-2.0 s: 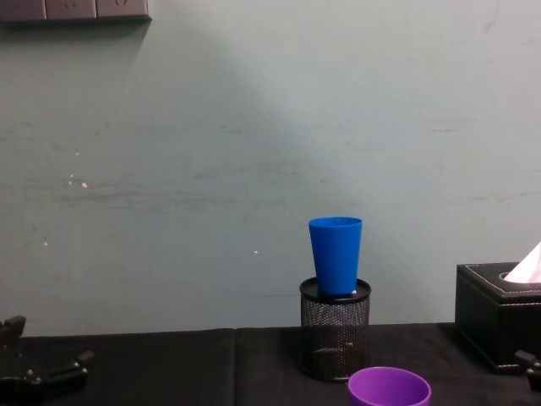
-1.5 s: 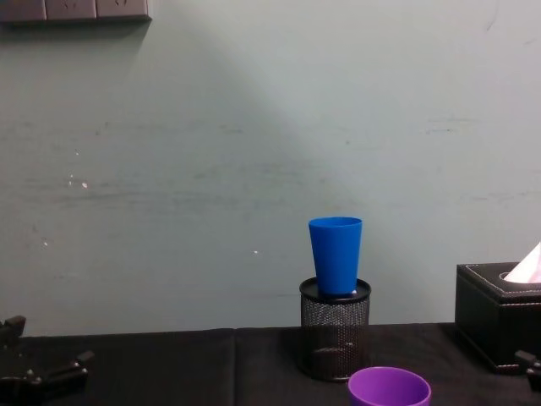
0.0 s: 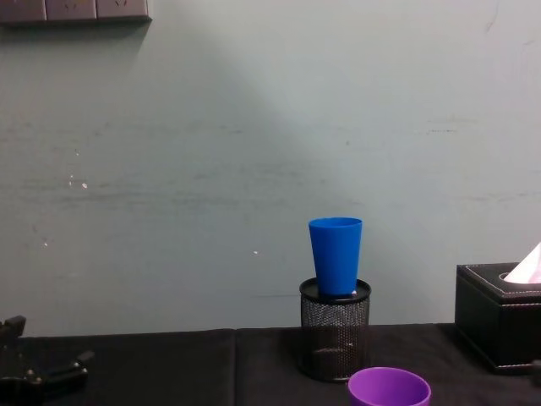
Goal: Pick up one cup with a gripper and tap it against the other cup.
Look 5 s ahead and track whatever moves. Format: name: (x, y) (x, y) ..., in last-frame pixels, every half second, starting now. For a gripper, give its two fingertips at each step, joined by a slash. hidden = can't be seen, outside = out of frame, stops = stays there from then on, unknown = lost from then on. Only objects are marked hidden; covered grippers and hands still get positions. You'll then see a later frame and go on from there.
purple plastic cup: (390, 398) (389, 397) (389, 397) (388, 397) (388, 397) (387, 397) (386, 394) (384, 357) (380, 295) (373, 273) (371, 268)
right gripper: (534, 367)/(539, 352) (482, 380)/(507, 362) (429, 393)/(472, 372) (377, 404)/(438, 381) (364, 404)/(423, 383) (351, 404)/(409, 385) (347, 396)/(402, 375) (346, 342)/(399, 326) (340, 268)/(391, 258) (333, 245)/(384, 236) (332, 241)/(382, 232)

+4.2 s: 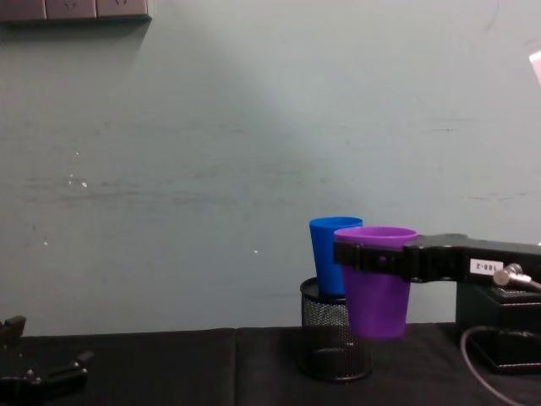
purple plastic cup: (376, 281) (371, 267) (371, 268) (372, 270) (372, 270) (372, 270) (372, 270) (372, 274) (369, 289) (358, 276) (349, 263)
right gripper: (336, 252)/(387, 244) (331, 240)/(382, 232) (332, 241)/(382, 233) (332, 243)/(383, 234) (332, 243)/(383, 234) (332, 243)/(383, 234) (332, 243)/(383, 234) (332, 248)/(382, 239) (331, 266)/(376, 255) (323, 253)/(365, 244) (315, 241)/(356, 234)

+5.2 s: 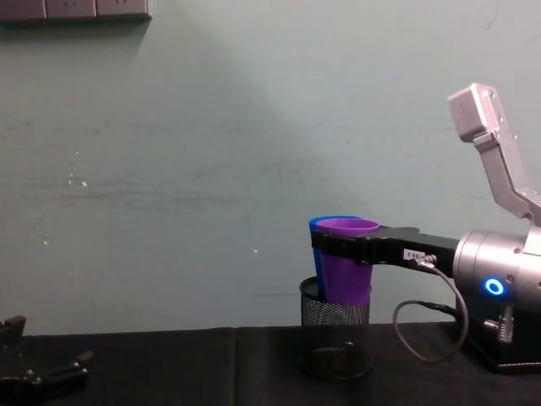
purple plastic cup: (347, 261) (342, 254) (341, 248) stops
right gripper: (313, 239)/(353, 232) (309, 233)/(349, 227) (309, 227)/(348, 221) stops

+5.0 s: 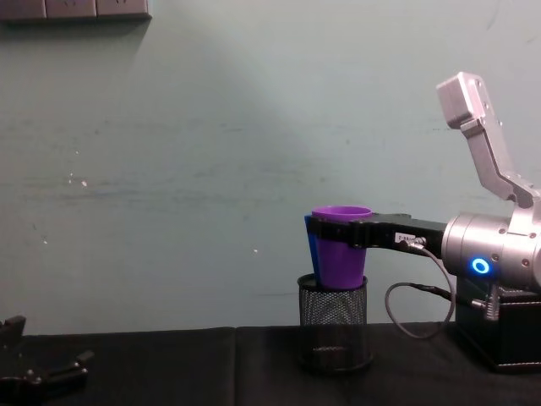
purple plastic cup: (341, 246) (341, 246) (340, 249) (341, 258) (360, 302) (379, 356) (387, 381) (390, 386) (391, 391) stops
right gripper: (309, 224)/(348, 218) (309, 224)/(348, 218) (306, 227)/(348, 220) (304, 234)/(352, 225) (319, 279)/(374, 264) (337, 341)/(397, 319) (347, 371)/(407, 348) (350, 381)/(409, 359) (351, 389)/(410, 367) (350, 394)/(409, 372) (347, 396)/(422, 372)

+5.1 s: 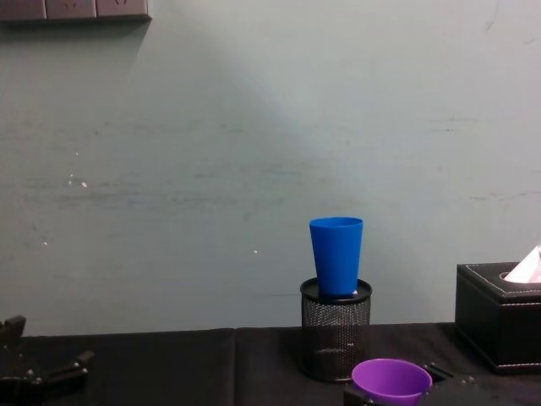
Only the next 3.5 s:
right gripper: (347, 397)/(425, 371) (369, 360)/(440, 339) (391, 323)/(455, 306) (413, 286)/(470, 273) (451, 321)/(529, 307) (445, 325)/(522, 311) stops

